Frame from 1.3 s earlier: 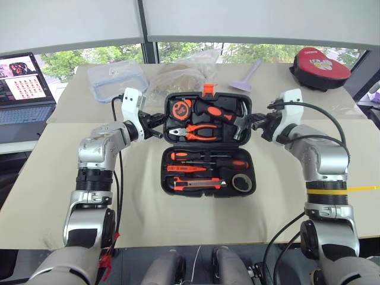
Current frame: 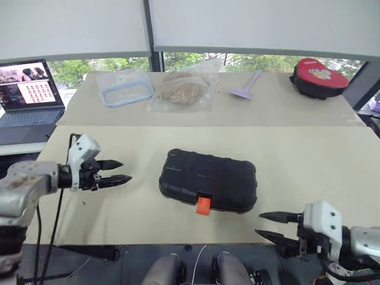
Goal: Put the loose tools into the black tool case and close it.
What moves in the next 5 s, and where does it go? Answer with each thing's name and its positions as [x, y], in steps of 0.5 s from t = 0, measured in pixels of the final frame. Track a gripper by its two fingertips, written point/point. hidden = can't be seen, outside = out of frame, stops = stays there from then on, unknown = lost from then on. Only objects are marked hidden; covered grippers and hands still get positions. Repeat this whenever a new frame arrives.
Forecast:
black tool case with orange latch: [208, 180] [212, 177] [218, 171] [217, 172] [216, 173] [218, 173] [214, 170] stops
left gripper: [123, 164]/[132, 178] [156, 158]/[158, 163] [169, 164]/[169, 166] [212, 163]/[211, 166] [219, 170]/[218, 172] [224, 171]/[223, 173] [230, 173]/[229, 175] stops
right gripper: [259, 216]/[255, 230] [243, 206]/[242, 211] [255, 181]/[255, 183] [253, 192]/[252, 194] [232, 199]/[231, 201] [229, 197]/[228, 199] [230, 193]/[230, 195] [234, 191]/[231, 193] [233, 191]/[225, 195] [234, 193]/[223, 197] [241, 197]/[228, 206]

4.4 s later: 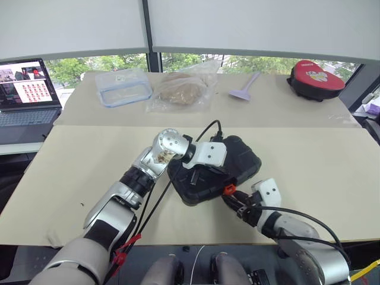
left gripper: [229, 173]/[227, 175] [229, 172]/[228, 174] [229, 172]/[228, 174] [229, 172]/[228, 173] [229, 171]/[228, 172] [229, 170]/[228, 172] [229, 170]/[228, 172] [230, 170]/[228, 172] [230, 170]/[229, 171] [230, 169]/[229, 171] [189, 157]/[188, 171]
right gripper: [232, 192]/[221, 195] [240, 196]/[227, 205] [242, 195]/[237, 200] [235, 177]/[234, 180] [240, 183]/[239, 185] [235, 190]/[234, 192] [229, 195]/[227, 197] [229, 189]/[228, 191] [229, 184]/[228, 186] [230, 180]/[229, 182] [273, 186]/[264, 202]

